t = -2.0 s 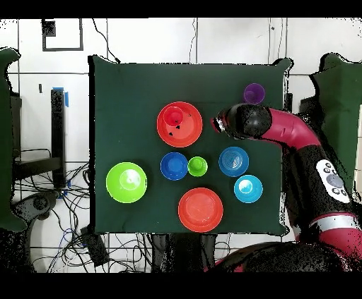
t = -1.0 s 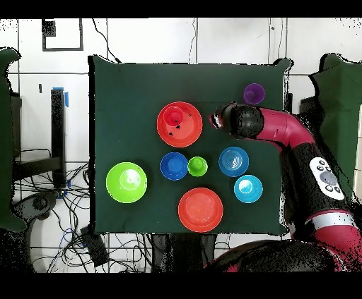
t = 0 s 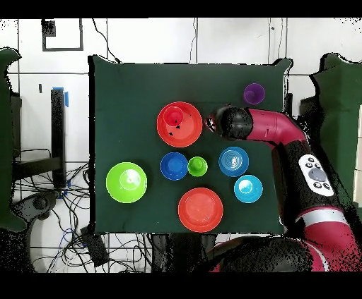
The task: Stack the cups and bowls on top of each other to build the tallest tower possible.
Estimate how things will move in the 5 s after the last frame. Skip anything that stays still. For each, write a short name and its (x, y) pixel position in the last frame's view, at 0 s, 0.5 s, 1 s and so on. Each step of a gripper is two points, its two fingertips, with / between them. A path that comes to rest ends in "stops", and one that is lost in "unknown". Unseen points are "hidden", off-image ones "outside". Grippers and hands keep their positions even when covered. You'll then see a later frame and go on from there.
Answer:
gripper: (213, 119)/(222, 113) (214, 119)/(223, 113) (219, 119)/(228, 113) (228, 123)/(237, 117) (233, 127)/(242, 121) (232, 130)/(242, 124) (233, 131)/(243, 125) (230, 122)/(240, 117) (225, 113)/(235, 107) (223, 110)/(232, 104) (227, 109)/(237, 102)

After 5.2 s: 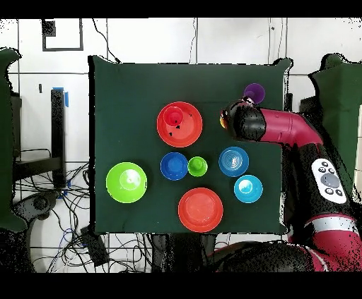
gripper: (231, 108)/(241, 102) (235, 106)/(245, 100) (237, 106)/(247, 100) (235, 104)/(245, 98) (231, 106)/(241, 101) (226, 108)/(236, 103) (224, 107)/(233, 102) (218, 105)/(227, 99) (217, 105)/(226, 99) (221, 106)/(231, 100) (226, 104)/(235, 98)

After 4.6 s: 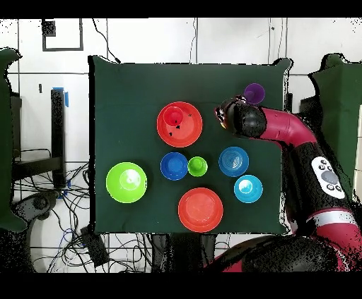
gripper: (222, 106)/(232, 100) (227, 103)/(237, 97) (232, 106)/(242, 101) (237, 110)/(248, 105) (241, 111)/(251, 105) (242, 113)/(253, 108) (242, 115)/(252, 109) (243, 117)/(253, 111) (242, 120)/(253, 115) stops

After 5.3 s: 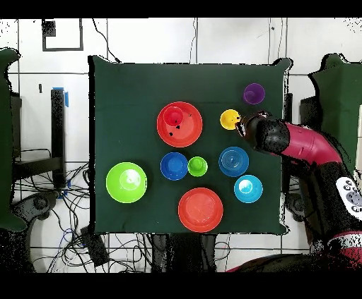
gripper: (243, 122)/(253, 117) (243, 121)/(253, 116) (240, 119)/(250, 114) (237, 117)/(247, 112) (236, 119)/(246, 114) (235, 121)/(245, 116) (232, 124)/(241, 119) stops

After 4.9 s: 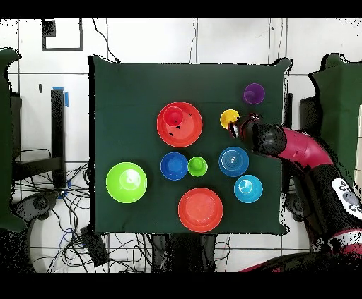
yellow cup: (230, 120) (230, 120) (230, 120) (229, 120) (224, 124) (223, 124) (223, 125) (222, 127) (221, 126) (224, 116) (223, 107)
gripper: (232, 122)/(242, 118) (230, 124)/(240, 119) (230, 125)/(239, 120) (230, 124)/(239, 120) (233, 121)/(233, 121) (231, 119)/(231, 119) (231, 119)/(231, 119) (229, 123)/(229, 123) (229, 123)/(229, 123) (233, 112)/(233, 112) (237, 102)/(237, 102)

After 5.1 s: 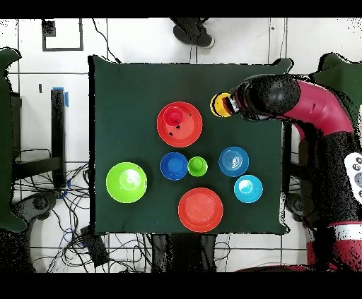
yellow cup: (222, 105) (217, 100) (213, 97) (209, 98) (206, 103) (204, 105) (202, 103) (201, 100) (200, 96) (199, 93) (200, 90)
gripper: (234, 100)/(234, 100) (229, 94)/(229, 94) (225, 91)/(225, 91) (222, 92)/(222, 92) (217, 97)/(217, 97) (216, 98)/(216, 98) (213, 98)/(213, 98) (212, 93)/(212, 93) (211, 90)/(211, 90) (211, 87)/(211, 87) (212, 83)/(212, 83)

